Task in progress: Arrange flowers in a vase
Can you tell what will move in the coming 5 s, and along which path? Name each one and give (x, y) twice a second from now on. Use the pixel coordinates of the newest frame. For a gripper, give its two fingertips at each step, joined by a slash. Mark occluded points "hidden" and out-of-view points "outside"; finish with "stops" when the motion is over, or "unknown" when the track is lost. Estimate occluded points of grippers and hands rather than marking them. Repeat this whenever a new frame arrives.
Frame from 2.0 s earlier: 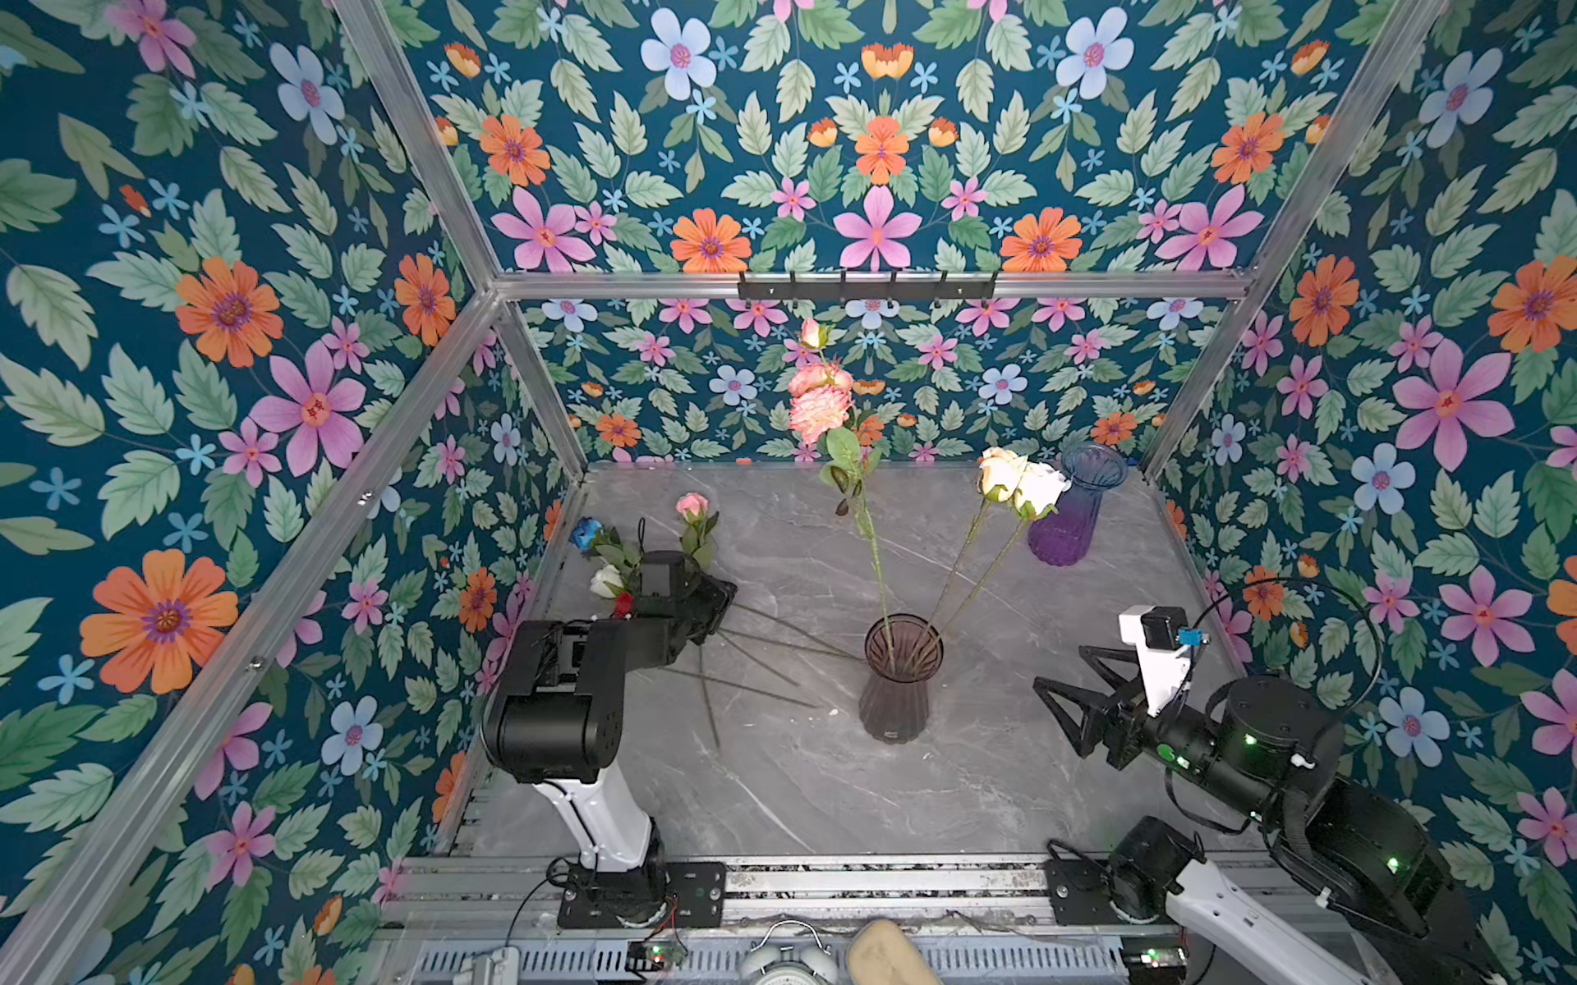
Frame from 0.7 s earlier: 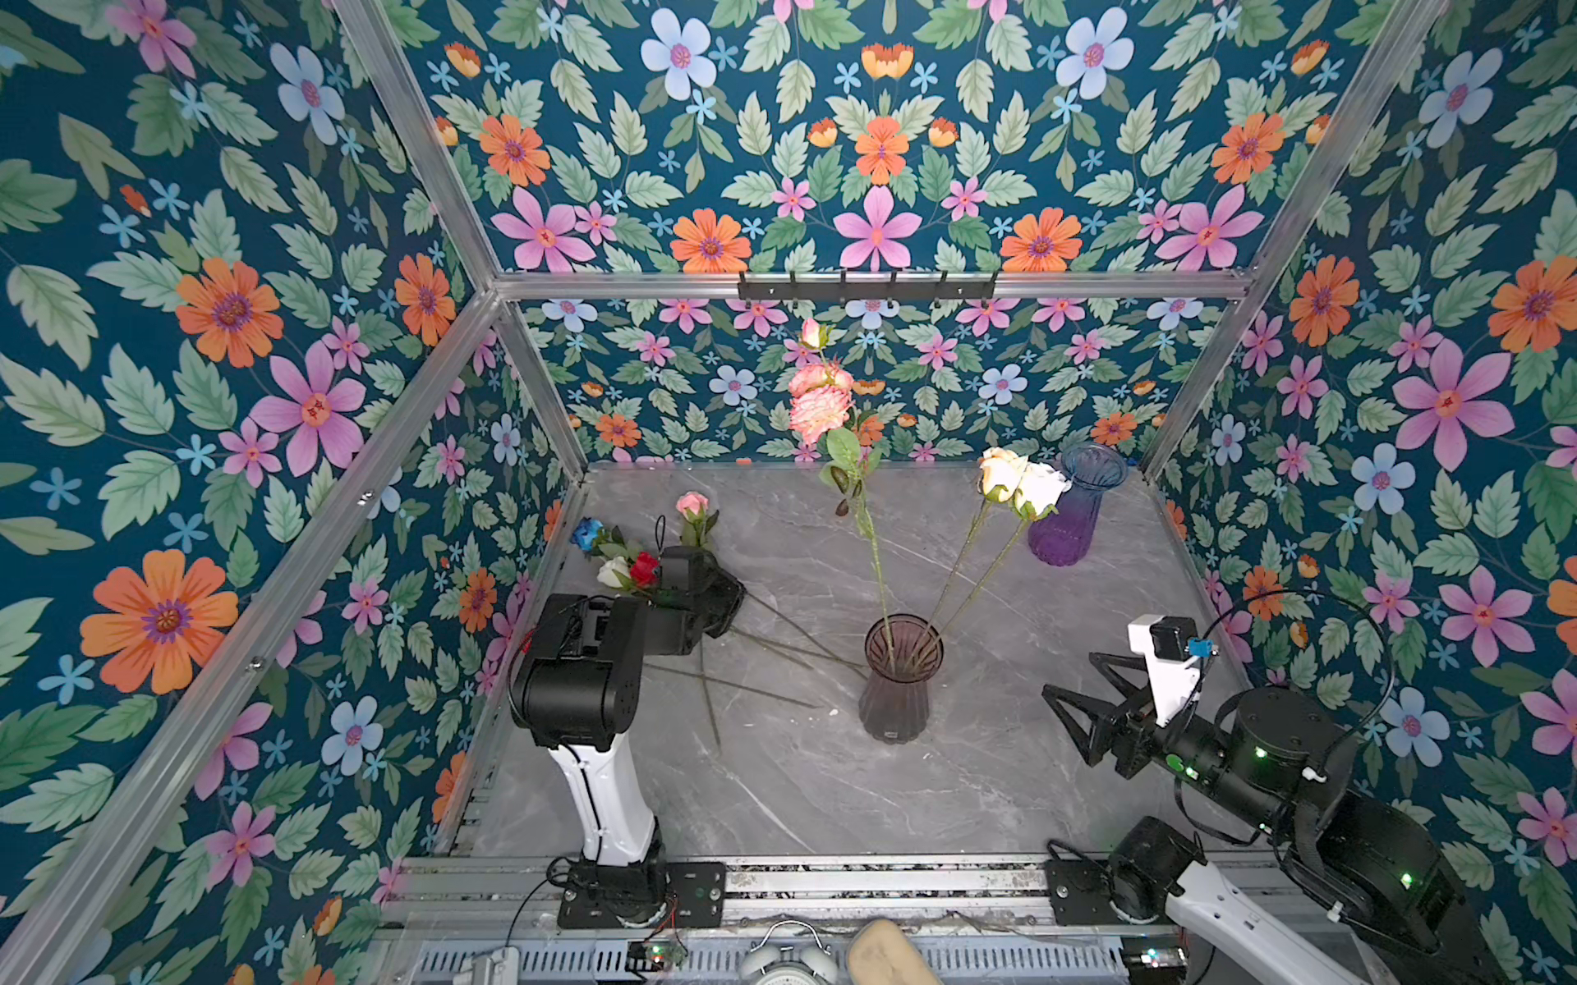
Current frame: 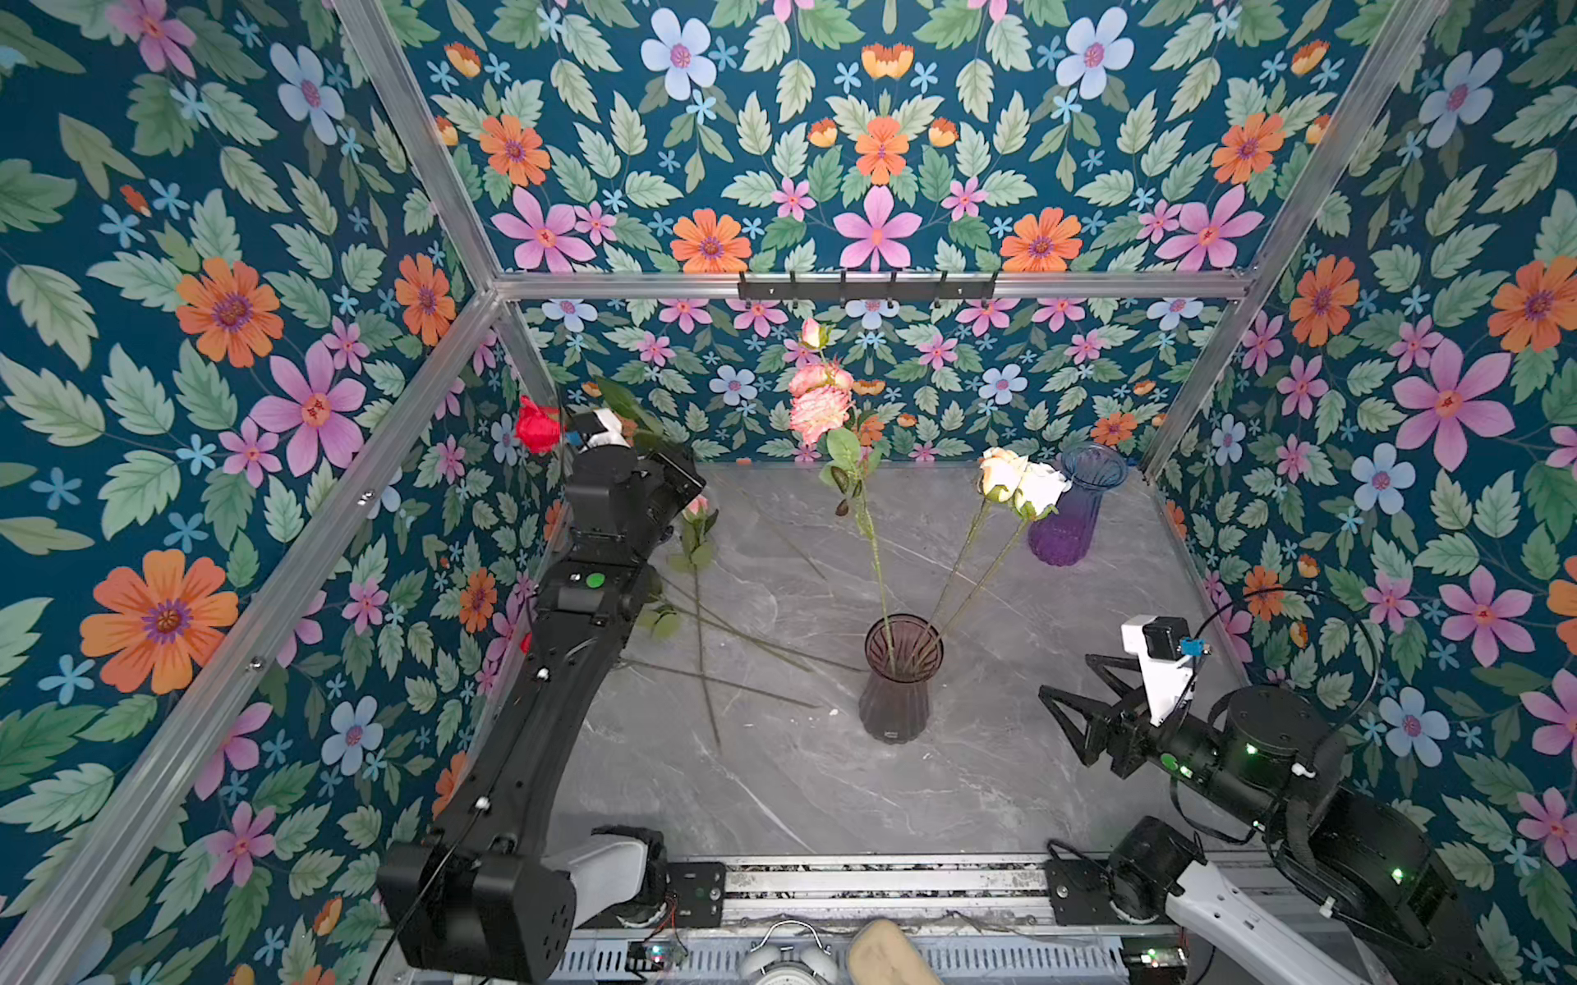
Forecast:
red rose: (636, 453) (673, 361) (787, 355) (874, 393) (907, 418) (925, 429) (917, 462) (916, 497) (940, 522) stops
robot's left gripper: (690, 448)/(691, 448) (751, 387)/(751, 387) (884, 409)/(885, 409) (935, 481)/(935, 481) (940, 500)/(940, 500) (954, 511)/(954, 511) (946, 514)/(946, 514) (913, 574)/(918, 579) (873, 592)/(902, 631) (836, 672)/(854, 686) (843, 684)/(851, 688)
robot's right gripper: (1041, 688)/(1087, 660) (1039, 689)/(1085, 661) (1040, 689)/(1086, 661) (1038, 689)/(1084, 661) (1035, 688)/(1081, 660) (1033, 687)/(1079, 660) (1035, 688)/(1080, 660) (1025, 689)/(1070, 662) (985, 692)/(1024, 671) (960, 667)/(991, 668) (938, 655)/(953, 663)

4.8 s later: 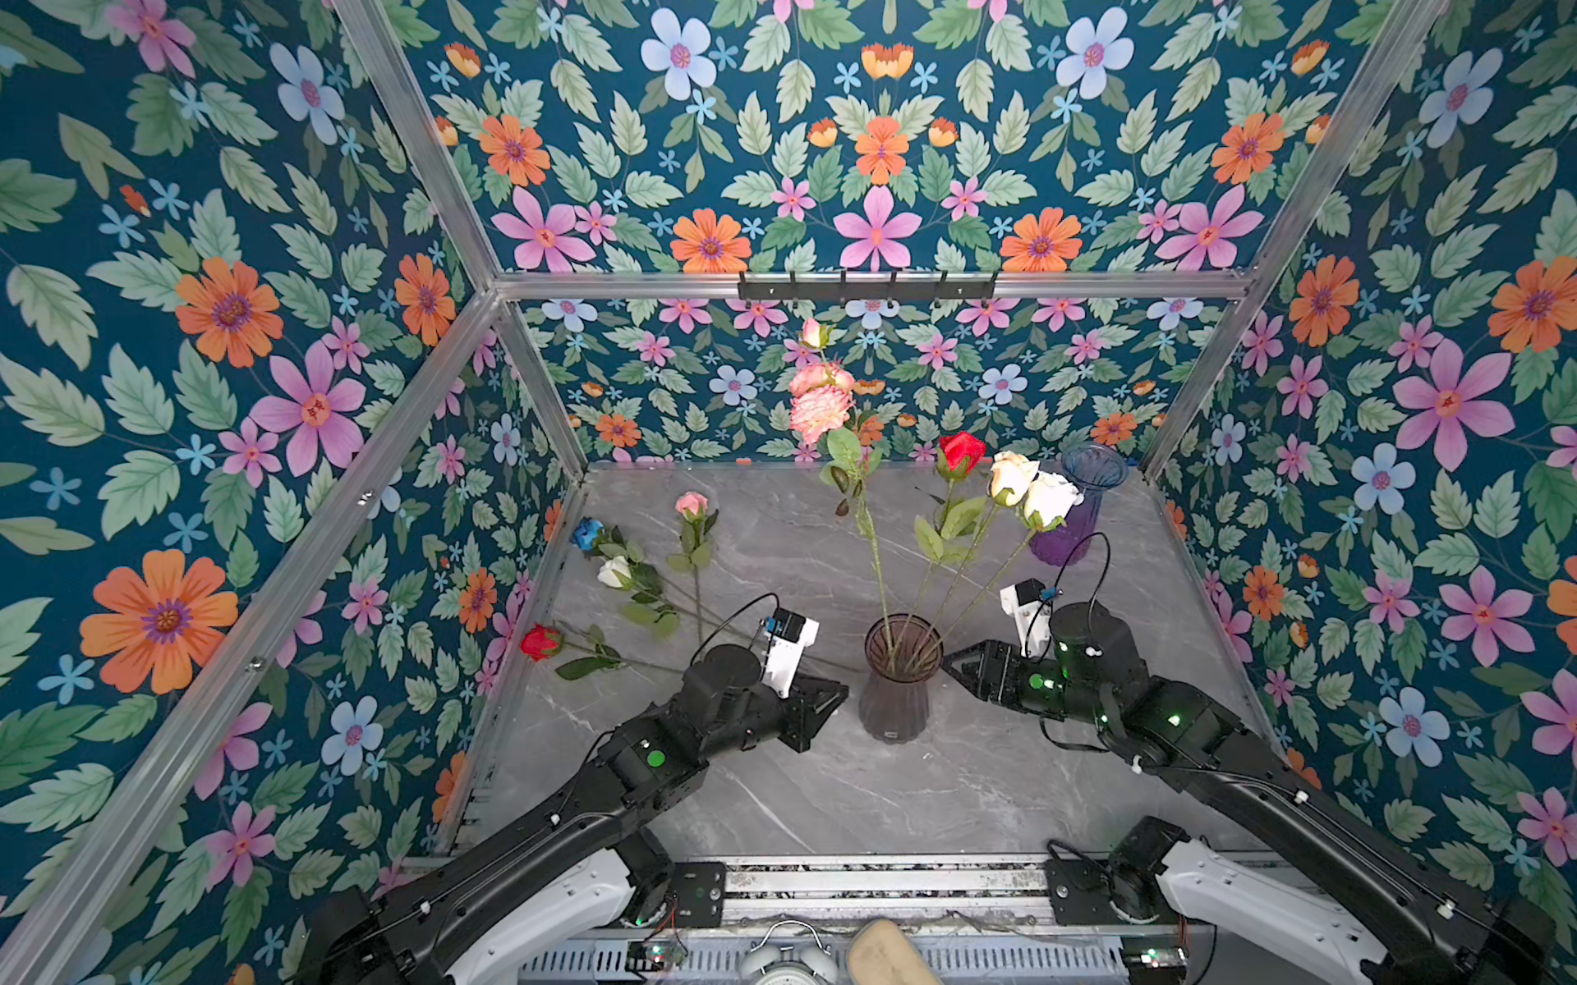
red rose: (946, 529) (941, 529) (947, 535) (907, 530) (910, 485) (949, 425) (940, 357) (941, 380) (936, 385) (928, 386) (916, 385)
brown glass vase: (899, 677) (897, 680) (894, 680) (883, 683) (891, 639) (910, 571) (882, 484) (893, 510) stops
peach flower sprig: (843, 460) (855, 456) (867, 452) (844, 459) (844, 422) (864, 361) (867, 274) (877, 310) (872, 318) (864, 321) (859, 323)
cream rose: (981, 534) (973, 529) (975, 530) (930, 522) (934, 477) (976, 418) (957, 349) (961, 372) (956, 379) (949, 380) (937, 378)
large white rose: (1005, 552) (998, 547) (999, 550) (967, 541) (967, 496) (991, 435) (965, 360) (968, 380) (968, 389) (963, 388) (954, 384)
robot's left gripper: (841, 688)/(849, 692) (845, 678)/(854, 681) (846, 671)/(856, 676) (849, 671)/(859, 675) (852, 670)/(862, 675) (834, 656)/(844, 661) (820, 656)/(830, 660) stops
robot's right gripper: (944, 660)/(965, 669) (937, 651)/(949, 659) (923, 651)/(934, 659) (901, 653)/(910, 656) (919, 647)/(925, 649) (942, 548)/(947, 551) (914, 449)/(918, 452) (923, 477)/(927, 480) (923, 490)/(927, 493) (914, 472)/(927, 480) (909, 474)/(927, 485)

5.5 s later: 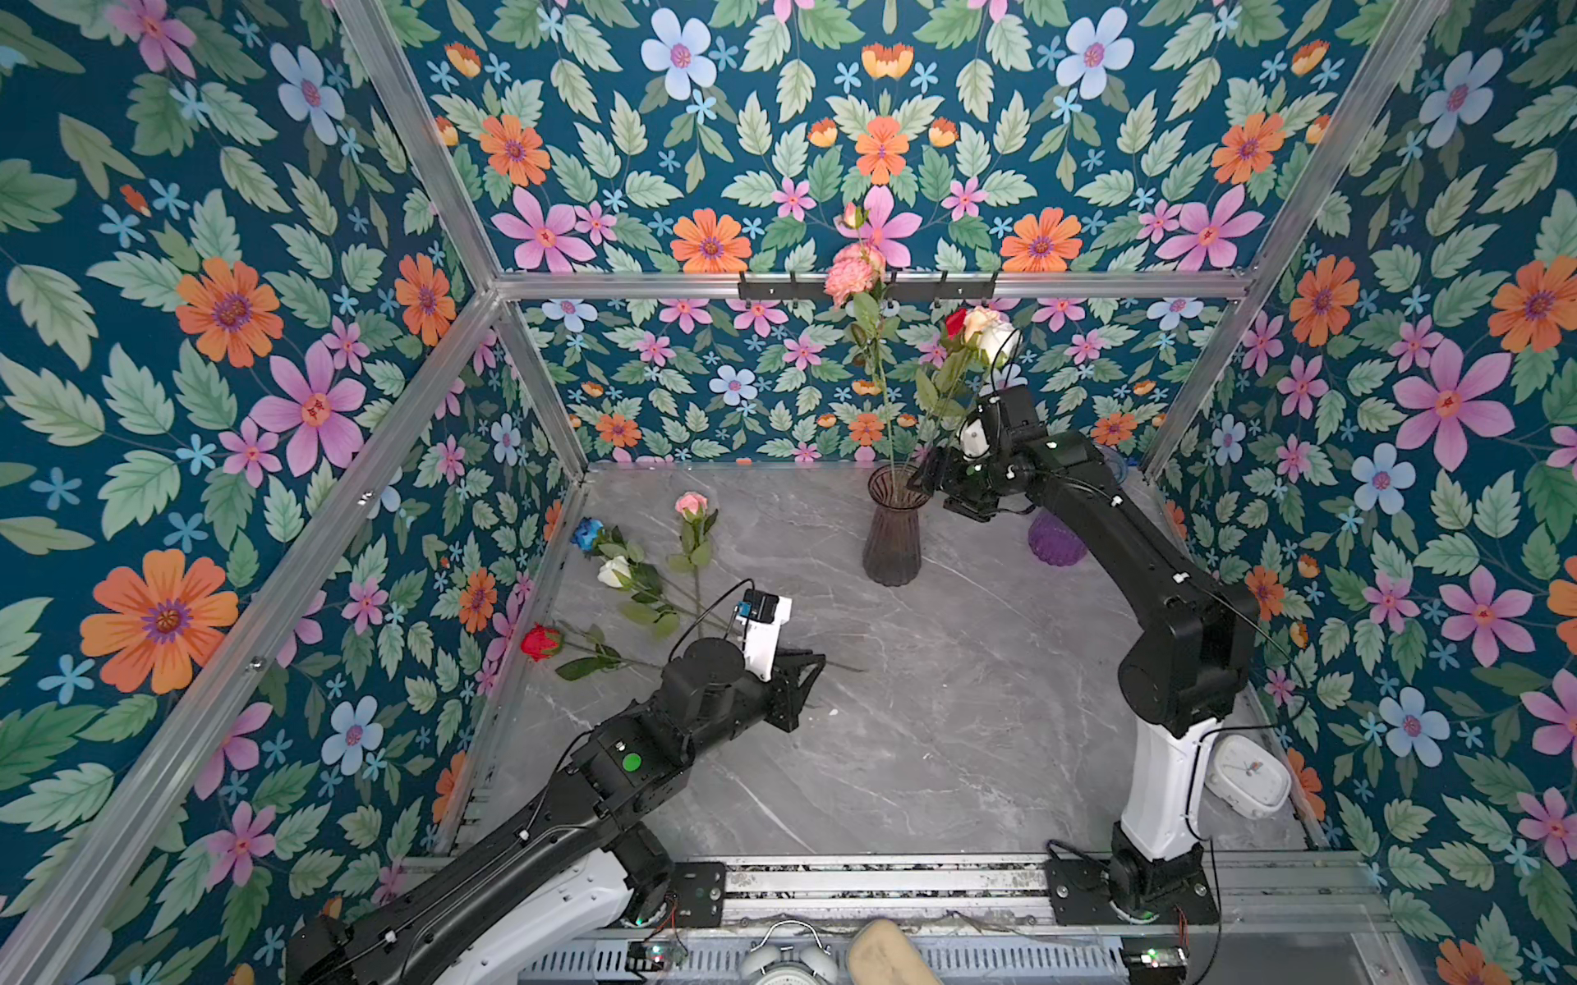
purple and blue glass vase: (1072, 507) (1072, 507) (1072, 507) (1068, 507) (1060, 507) (1034, 579) (963, 692) (924, 721) (899, 717) stops
robot's left gripper: (814, 656)/(826, 661) (815, 657)/(827, 662) (823, 656)/(834, 661) (814, 646)/(827, 651) (816, 644)/(828, 649) (828, 643)/(839, 648) (813, 631)/(830, 636) (803, 631)/(822, 634) (793, 632)/(814, 637) (788, 636)/(808, 641) (775, 632)/(795, 635)
robot's right gripper: (913, 482)/(949, 501) (1064, 502)/(1085, 525) (1128, 471)/(1141, 492) (1117, 473)/(1131, 492) (1104, 488)/(1107, 491) (1080, 527)/(1083, 531) (986, 679)/(990, 680) (955, 698)/(959, 698) (923, 689)/(927, 689) (895, 685)/(933, 682) (924, 620)/(972, 610)

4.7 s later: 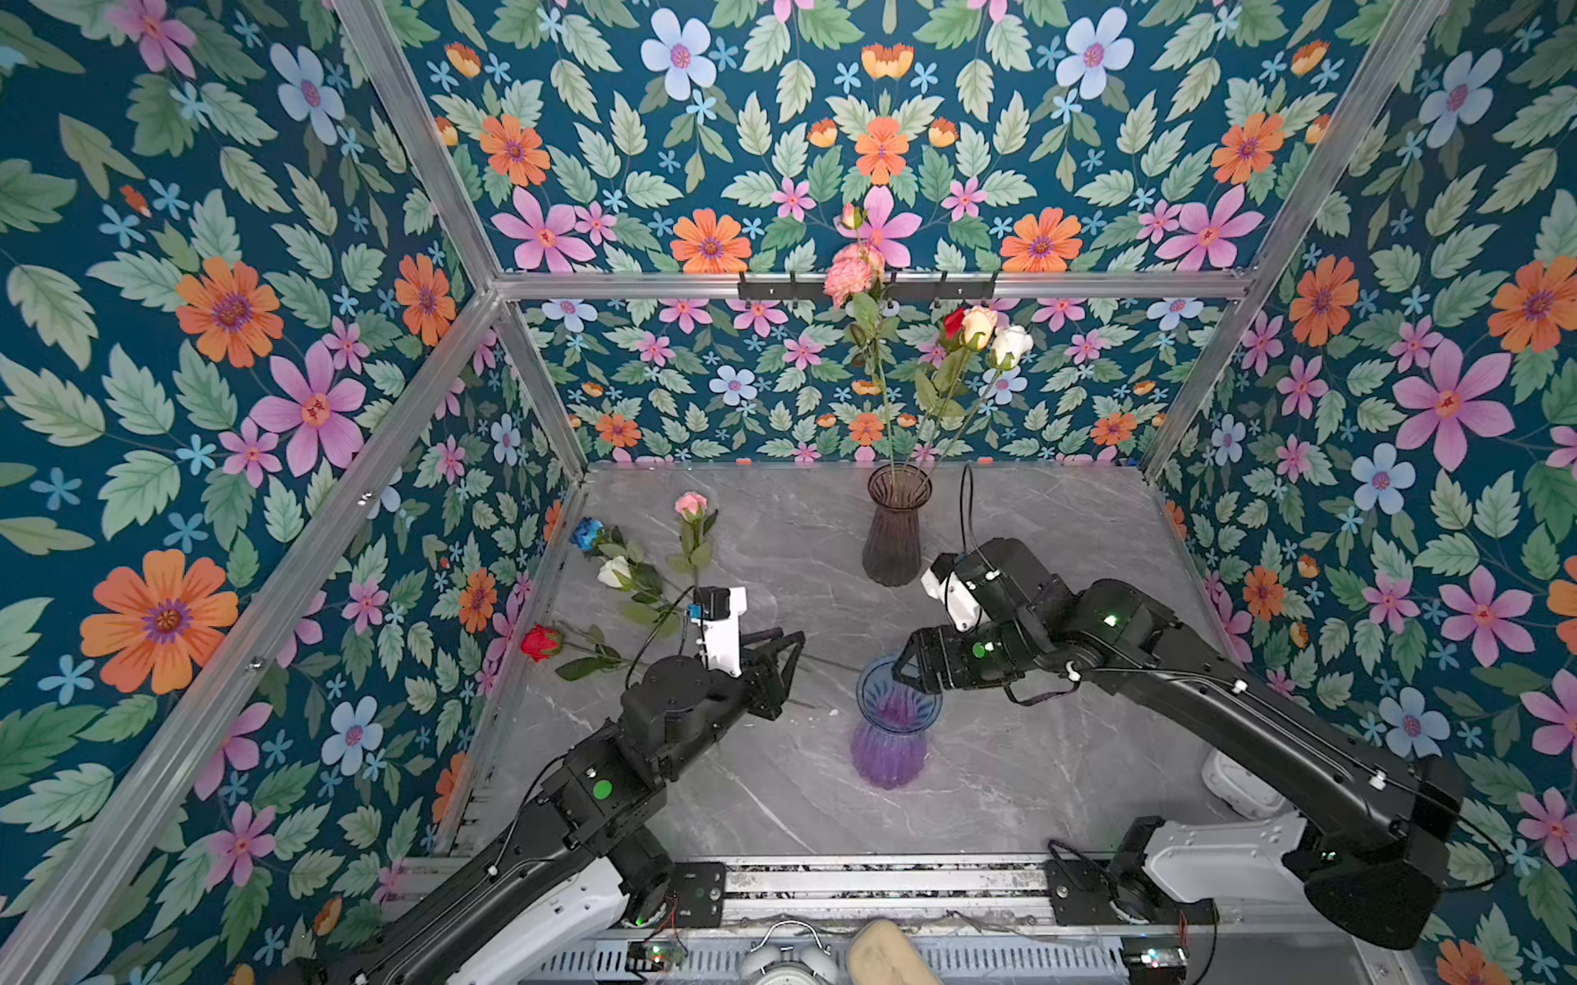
pink rose: (697, 586) (697, 586) (697, 586) (697, 586) (697, 586) (697, 586) (693, 588) (690, 589) (690, 589) (695, 574) (707, 538)
robot's left gripper: (785, 633)/(805, 637) (771, 650)/(792, 651) (751, 658)/(784, 652) (695, 619)/(720, 604) (656, 636)/(671, 617) (690, 571)/(704, 565) (698, 587)/(711, 584) (694, 589)/(705, 586) (688, 585)/(700, 582) (691, 590)/(700, 588) (702, 587)/(702, 587)
robot's right gripper: (897, 672)/(943, 668) (894, 569)/(941, 560) (942, 569)/(982, 573) (995, 671)/(1041, 675) (998, 734)/(1044, 741) (990, 736)/(1034, 741) stops

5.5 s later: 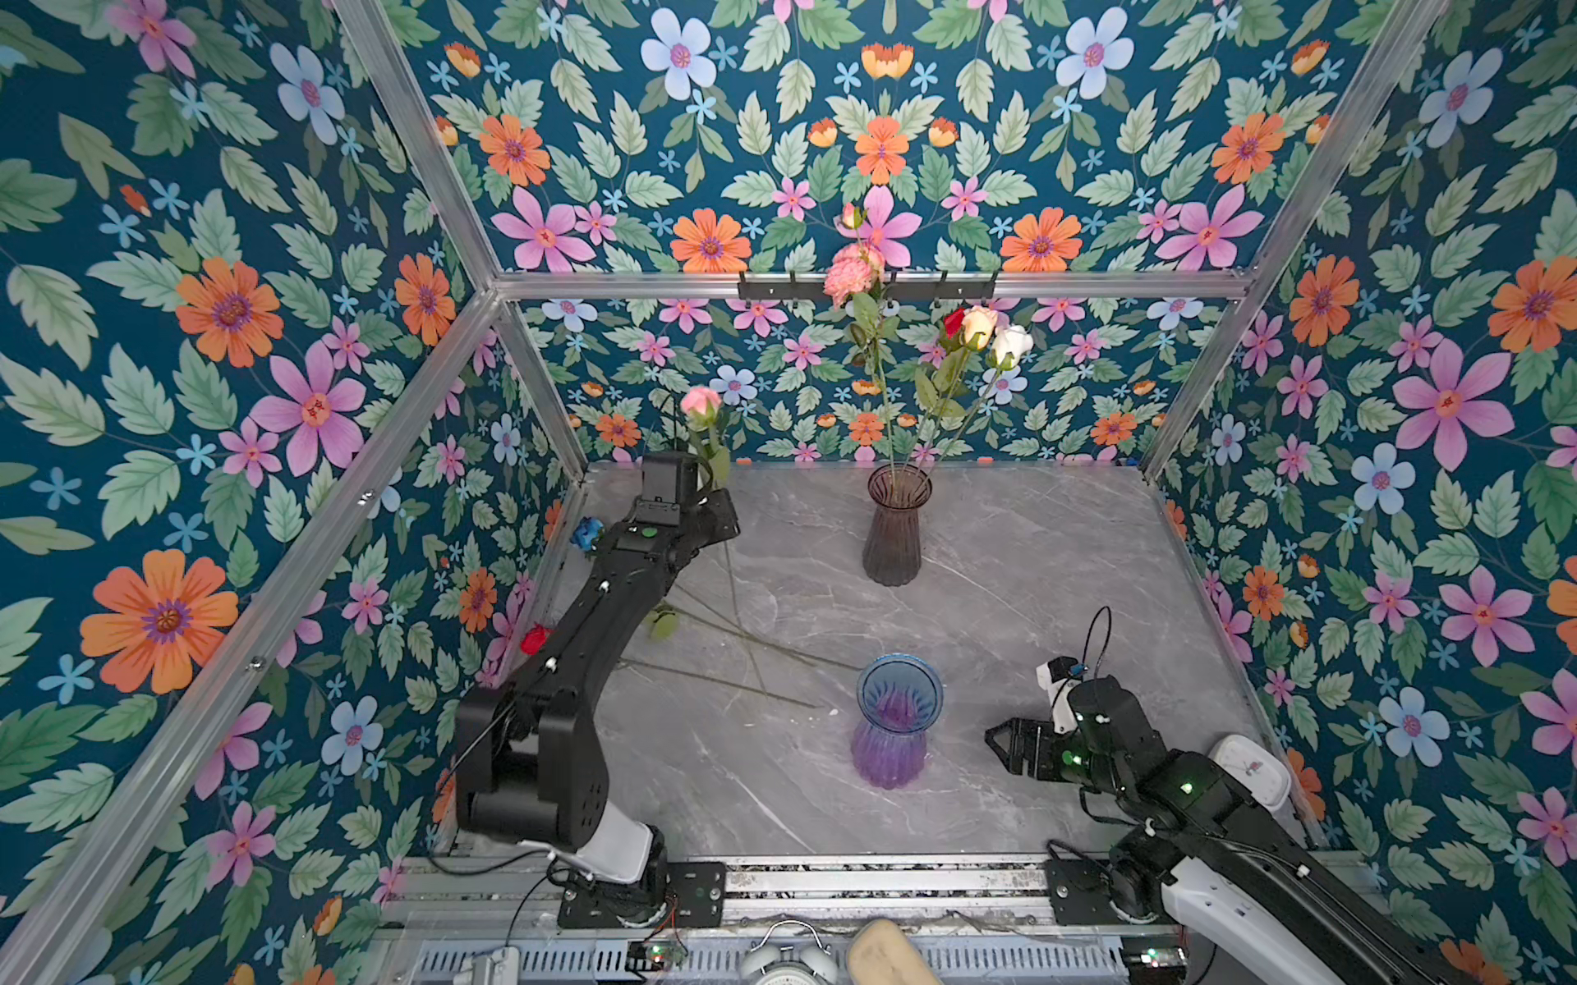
pink rose: (719, 502) (812, 415) (867, 408) (919, 467) (907, 529) (884, 557) (873, 565) stops
robot's left gripper: (725, 512)/(725, 512) (812, 461)/(812, 461) (882, 481)/(882, 482) (916, 537)/(917, 537) (908, 581)/(914, 592) (851, 558)/(867, 571) (792, 558)/(809, 563) (706, 586)/(706, 586) (669, 628)/(679, 620) (686, 614)/(693, 607) (688, 616)/(693, 611)

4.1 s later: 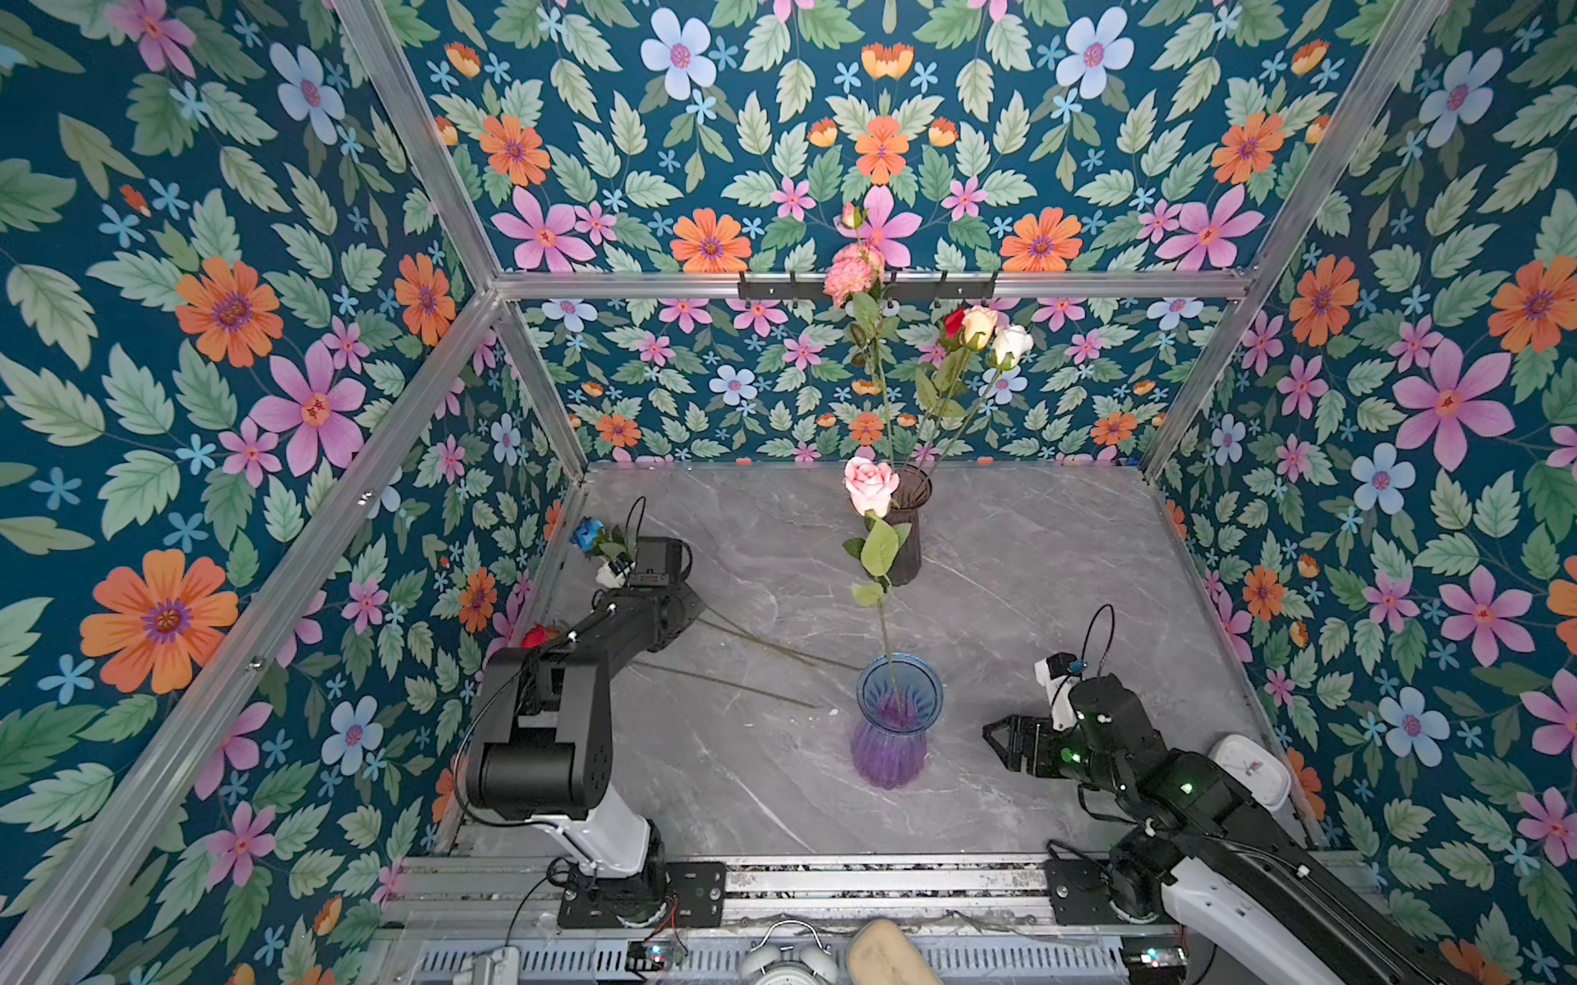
robot's left gripper: (672, 620)/(680, 613) (688, 617)/(693, 610) (688, 617)/(694, 610) (689, 614)/(701, 600) (676, 591)/(711, 557) (692, 587)/(709, 571) (692, 600)/(708, 585) (702, 581)/(704, 579) (707, 570)/(708, 569) (687, 570)/(709, 554) (699, 621)/(714, 599)

